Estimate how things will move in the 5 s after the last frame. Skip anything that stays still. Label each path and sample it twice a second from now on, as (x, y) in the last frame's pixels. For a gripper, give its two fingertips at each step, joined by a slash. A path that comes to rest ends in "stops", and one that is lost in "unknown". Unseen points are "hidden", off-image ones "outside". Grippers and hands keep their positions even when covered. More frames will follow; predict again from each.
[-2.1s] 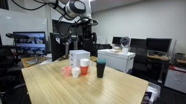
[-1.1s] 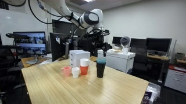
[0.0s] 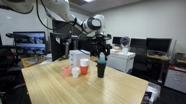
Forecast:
translucent teal cup: (102, 63) (102, 58) (101, 46) (94, 51) (90, 60) (88, 68) (89, 72) (92, 77) (96, 83) (95, 84) (91, 84)
gripper: (106, 61)/(99, 60) (107, 56)/(100, 56) (106, 42)/(99, 43) (99, 45)/(91, 46) (95, 58)/(88, 58) (93, 65)/(85, 65) (94, 66)/(84, 68) (95, 66)/(84, 68) (95, 65)/(84, 66) (87, 62)/(78, 60) (87, 60)/(80, 56)

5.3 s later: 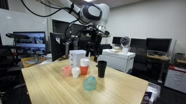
translucent teal cup: (89, 83) (86, 82) (89, 83) (92, 84) (94, 84) (95, 84) (93, 84) (92, 84) (91, 84) (91, 84) (92, 82)
gripper: (95, 61)/(87, 57) (102, 64)/(94, 62) (103, 66)/(93, 64) (103, 71)/(93, 68) (105, 77)/(93, 74) (102, 81)/(90, 78) (100, 82)/(87, 79) (97, 83)/(84, 80) (94, 83)/(81, 80) (92, 83)/(79, 80) (93, 82)/(81, 79)

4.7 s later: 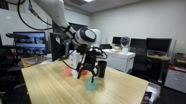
translucent teal cup: (91, 83) (92, 80) (94, 79) (97, 79) (100, 78) (105, 79) (113, 83) (116, 83) (120, 82) (122, 81) (122, 81)
gripper: (92, 83)/(79, 79) (93, 82)/(82, 78) (97, 80)/(87, 76) (99, 81)/(91, 78) (98, 80)/(93, 78) (99, 77)/(99, 77) (102, 73)/(102, 73) (109, 72)/(104, 71) (117, 72)/(106, 71) (121, 73)/(110, 73) (122, 72)/(111, 73)

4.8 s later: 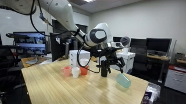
translucent teal cup: (123, 81) (121, 81) (118, 82) (116, 83) (119, 84) (122, 85) (123, 85) (118, 82) (107, 78) (99, 76) (97, 77)
gripper: (122, 73)/(111, 73) (122, 71)/(111, 71) (122, 74)/(111, 74) (124, 78)/(113, 78) (127, 79)/(115, 81) (126, 80)/(120, 81) (127, 79)/(126, 79) (124, 78)/(123, 78) (108, 72)/(107, 72) (102, 73)/(101, 73) (101, 74)/(101, 74)

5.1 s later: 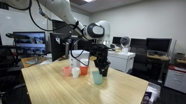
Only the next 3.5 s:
translucent teal cup: (97, 77) (95, 76) (92, 75) (90, 75) stops
gripper: (101, 74)/(101, 74) (99, 74)/(98, 74) (96, 74)/(95, 74) (94, 78)/(90, 76) (97, 76)/(88, 72) (100, 61)/(90, 58) (102, 53)/(93, 51) (101, 53)/(93, 51)

